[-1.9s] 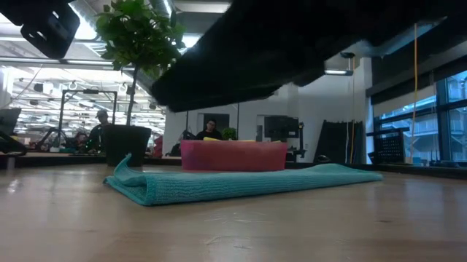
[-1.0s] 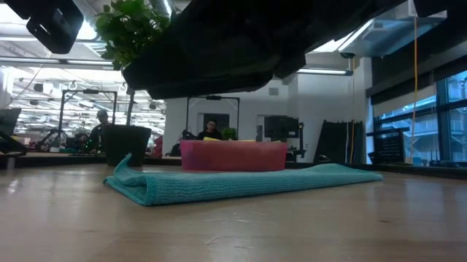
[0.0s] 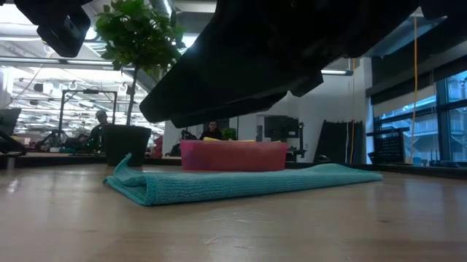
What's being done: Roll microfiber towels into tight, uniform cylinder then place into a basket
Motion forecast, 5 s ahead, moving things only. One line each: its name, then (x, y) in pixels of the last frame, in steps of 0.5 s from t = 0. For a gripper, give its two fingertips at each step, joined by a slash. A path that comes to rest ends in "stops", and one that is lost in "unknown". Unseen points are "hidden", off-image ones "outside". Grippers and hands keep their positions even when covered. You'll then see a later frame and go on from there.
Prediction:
left gripper: (66, 56)/(74, 55) (68, 57)/(75, 56) (69, 58)/(76, 57) (69, 59)/(76, 57) (68, 59)/(75, 58) (66, 60)/(73, 59) (66, 64)/(73, 63) (69, 67)/(77, 66) (70, 65)/(78, 64) (74, 62)/(82, 62) (73, 61)/(81, 61)
right gripper: (142, 112)/(174, 124) (142, 111)/(174, 125) (149, 124)/(163, 134) (159, 153)/(169, 148) (169, 187)/(180, 162) (164, 188)/(175, 159) (158, 178)/(164, 159) (156, 171)/(155, 164) (157, 170)/(159, 159) (156, 171)/(166, 153) (159, 173)/(170, 154)

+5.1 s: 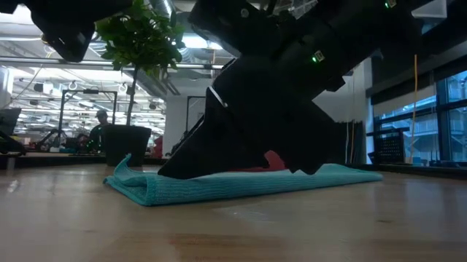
teal microfiber towel: (232, 183) (229, 185) (229, 185) (233, 183) (227, 175) (219, 165) (217, 163) (215, 160) (213, 156) stops
left gripper: (72, 61)/(80, 60) (73, 62)/(81, 60) (79, 64)/(87, 62) (81, 81)/(114, 58) (90, 121)/(130, 99) (99, 164)/(140, 150) (98, 170)/(136, 154) (100, 172)/(135, 155) (103, 173)/(134, 156) (109, 151)/(135, 137) (114, 129)/(136, 117)
right gripper: (160, 174)/(171, 155) (155, 182)/(166, 154) (137, 209)/(152, 178) (163, 201)/(170, 189) (172, 160)/(176, 153) (174, 115)/(177, 110) (172, 110)/(176, 105) (170, 104)/(175, 100) (169, 98)/(174, 94) (170, 96)/(175, 92) (171, 94)/(176, 91)

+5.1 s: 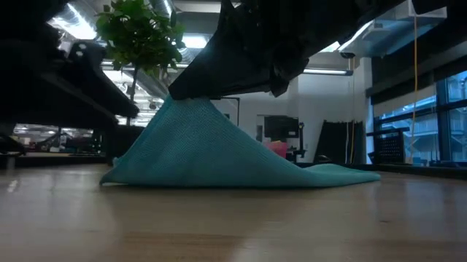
teal microfiber towel: (213, 155) (213, 155) (212, 151) (197, 135) (208, 112) (215, 131) (222, 160) (225, 172) (227, 175) stops
left gripper: (115, 124)/(136, 114) (121, 188)/(139, 162) (127, 181)/(131, 171) (73, 91)/(78, 82) (120, 19)/(125, 14) (162, 54)/(166, 50) (202, 116)/(205, 112) (209, 125)/(215, 121) (194, 98)/(205, 96) (179, 86)/(195, 83) (163, 132)/(187, 120)
right gripper: (171, 94)/(176, 90) (170, 95)/(175, 91) (166, 88)/(171, 84) (231, 79)/(231, 69) (287, 13)/(288, 12) (294, 56)/(296, 55) (289, 127)/(292, 123) (285, 140)/(288, 135) (280, 114)/(283, 110) (277, 102)/(278, 96) (281, 144)/(275, 126)

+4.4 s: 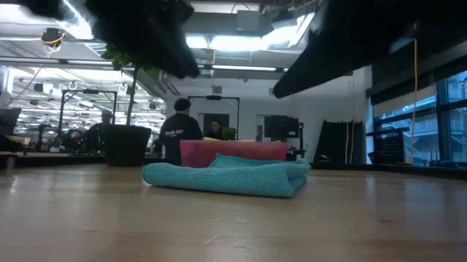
teal microfiber towel: (228, 177) (228, 177) (228, 177) (216, 173) (196, 168) (177, 162) (157, 167) (138, 171) (123, 174) (125, 171) (119, 172)
left gripper: (182, 77)/(196, 75) (166, 123)/(188, 113) (150, 169)/(180, 151) (128, 183)/(155, 165) (102, 177)/(118, 163) (77, 170)/(82, 161) (72, 169)/(80, 162) (68, 168)/(78, 163) (68, 158)/(83, 151) (86, 114)/(119, 87) (107, 143)/(119, 140)
right gripper: (276, 94)/(279, 90) (280, 136)/(275, 120) (285, 178)/(272, 150) (284, 187)/(272, 160) (279, 174)/(275, 156) (274, 161)/(277, 152) (256, 166)/(257, 158) (239, 171)/(237, 164) (227, 176)/(222, 169) (236, 184)/(231, 175) (229, 178)/(223, 170)

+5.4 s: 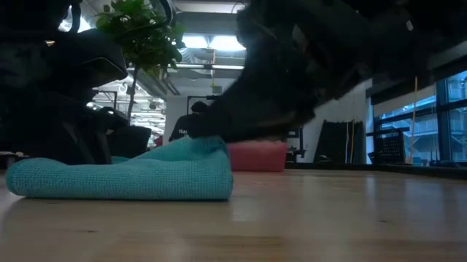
teal microfiber towel: (128, 175) (128, 175) (125, 175) (117, 172) (109, 167) (119, 156) (141, 157) (153, 157) stops
left gripper: (96, 170)/(109, 167) (96, 170)/(109, 167) (96, 170)/(109, 167) (88, 167)/(103, 164) (75, 154)/(93, 150) (71, 114)/(88, 111) (80, 73)/(89, 70) (116, 104)/(126, 99) (146, 119)/(156, 114) (145, 117)/(151, 111) (130, 130)/(135, 122)
right gripper: (196, 136)/(190, 130) (187, 108)/(182, 98) (207, 205)/(195, 153) (201, 193)/(197, 153) (200, 178)/(206, 152) (202, 158)/(213, 142) (209, 156)/(218, 143) (213, 157)/(221, 144) stops

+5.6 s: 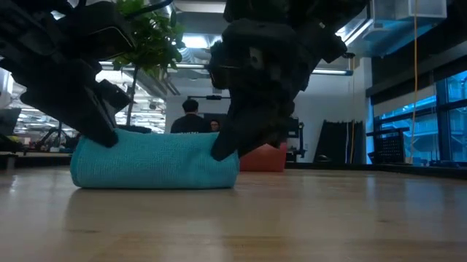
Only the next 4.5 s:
teal microfiber towel: (155, 159) (153, 159) (130, 154) (99, 145) (74, 148) (67, 156) (63, 152) (69, 153) (74, 155) (74, 156)
left gripper: (112, 145)/(117, 135) (109, 143)/(116, 134) (93, 131)/(92, 125) (65, 114)/(65, 110) (19, 116)/(21, 112) (0, 130)/(2, 127) (0, 127)/(0, 124) (0, 146)/(4, 143) (0, 160)/(9, 156) (0, 161)/(12, 156)
right gripper: (214, 157)/(222, 144) (217, 99)/(212, 81) (196, 57)/(188, 33) (155, 83)/(145, 68) (153, 103)/(150, 92) (149, 154)/(144, 138) (143, 177)/(145, 162) (158, 178)/(158, 169) (115, 119)/(114, 112) (62, 61)/(60, 54)

